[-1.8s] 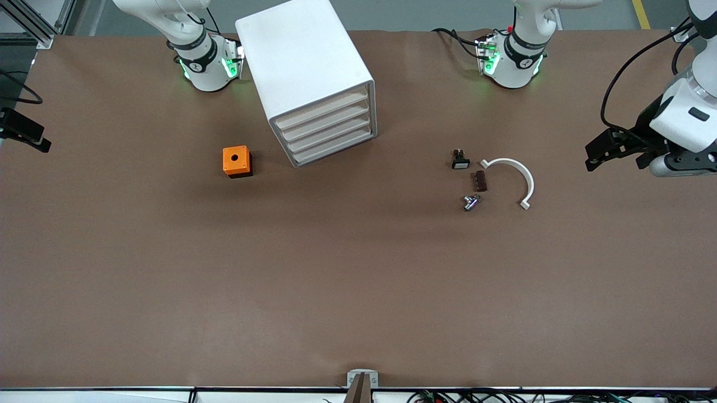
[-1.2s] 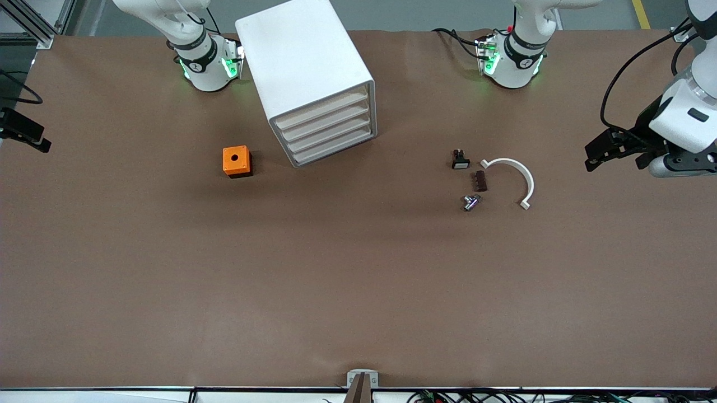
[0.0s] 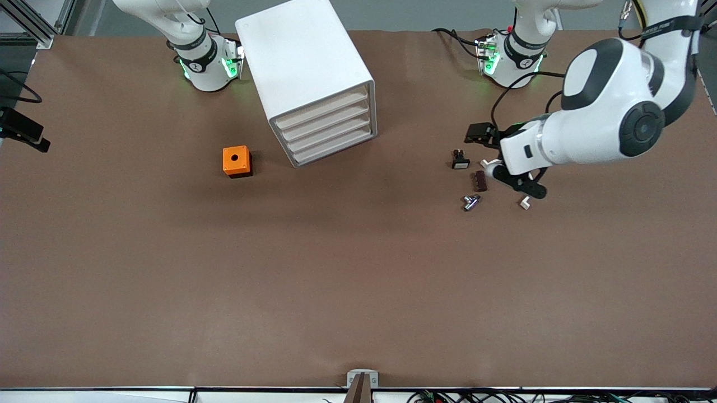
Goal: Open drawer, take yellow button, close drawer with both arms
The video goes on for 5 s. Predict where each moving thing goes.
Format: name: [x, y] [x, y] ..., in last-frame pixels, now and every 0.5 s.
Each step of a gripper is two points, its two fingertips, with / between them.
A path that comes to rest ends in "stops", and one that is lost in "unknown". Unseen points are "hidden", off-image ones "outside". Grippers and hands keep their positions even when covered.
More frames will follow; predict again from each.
white cabinet drawer: [304, 64] [304, 64] [304, 64] [304, 64] [304, 64] [304, 64] [304, 64] [304, 64] [306, 70] [314, 93] [321, 109]
yellow button with dark body: hidden hidden hidden hidden hidden hidden hidden hidden hidden [315, 118] [321, 132]
robot's left gripper: [467, 140]/[498, 155] [424, 124]/[445, 147] [390, 117]/[399, 139] [358, 106]/[365, 125] [346, 104]/[349, 119] [333, 99]/[336, 113] [326, 102]/[329, 111] [324, 103]/[324, 106] [325, 108]/[326, 110] [332, 132]/[333, 134] [339, 154]/[340, 155]
robot's right gripper: outside/[46, 148] outside/[46, 148] outside/[46, 148] outside/[47, 149] [25, 159]/[71, 167] [89, 162]/[129, 179] [149, 143]/[182, 168] [184, 131]/[213, 160] [220, 129]/[245, 160] [242, 132]/[264, 164] [278, 132]/[298, 164]

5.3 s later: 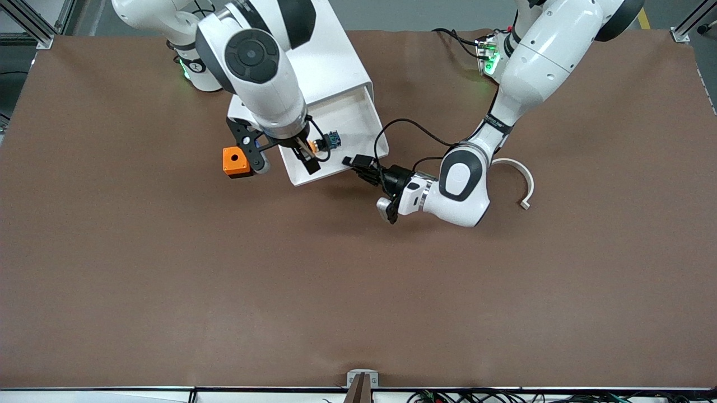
white cabinet drawer: [325, 119] [327, 122] [327, 122] [327, 122] [327, 122] [327, 122] [327, 121] [326, 120] [320, 104] [309, 79] [305, 67]
yellow button with dark body: [325, 142] [328, 142] [328, 143] [328, 143] [328, 143] [316, 145] [247, 157] [149, 177] [98, 198] [73, 222] [77, 236]
robot's left gripper: [342, 160]/[342, 162] [340, 168]/[347, 175] [354, 178]/[368, 184] [373, 183]/[397, 191] [388, 197]/[418, 198] [386, 199]/[418, 191] [369, 193]/[400, 182] [355, 183]/[384, 171] [333, 162]/[362, 148] [313, 141]/[341, 128] [307, 131]/[335, 118]
robot's right gripper: [293, 135]/[312, 166] [307, 132]/[321, 163] [319, 121]/[334, 152] [321, 126]/[335, 156] [325, 131]/[335, 153] [322, 139]/[328, 153] [266, 140]/[276, 155] [144, 168]/[160, 177] [91, 198]/[109, 201] [64, 223]/[81, 223] [73, 237]/[89, 236]

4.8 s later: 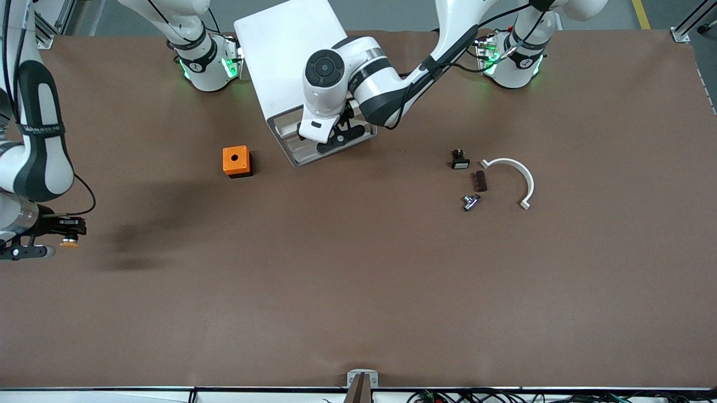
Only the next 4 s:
yellow button with dark body: [71, 234] [87, 238] [95, 243] stops
robot's left gripper: [310, 136]/[338, 123] [305, 128]/[333, 116] [312, 146]/[341, 134] [345, 185]/[375, 172] [405, 218]/[437, 205] [455, 225]/[490, 216] [533, 223]/[573, 217] [574, 186]/[620, 184] [592, 156]/[639, 153]
robot's right gripper: [65, 232]/[81, 231] [82, 237]/[97, 236] [89, 241]/[104, 241] [92, 242]/[106, 242] [68, 249]/[101, 248] [62, 232]/[98, 233] [65, 201]/[105, 204] [30, 175]/[75, 180] [11, 173]/[59, 177]

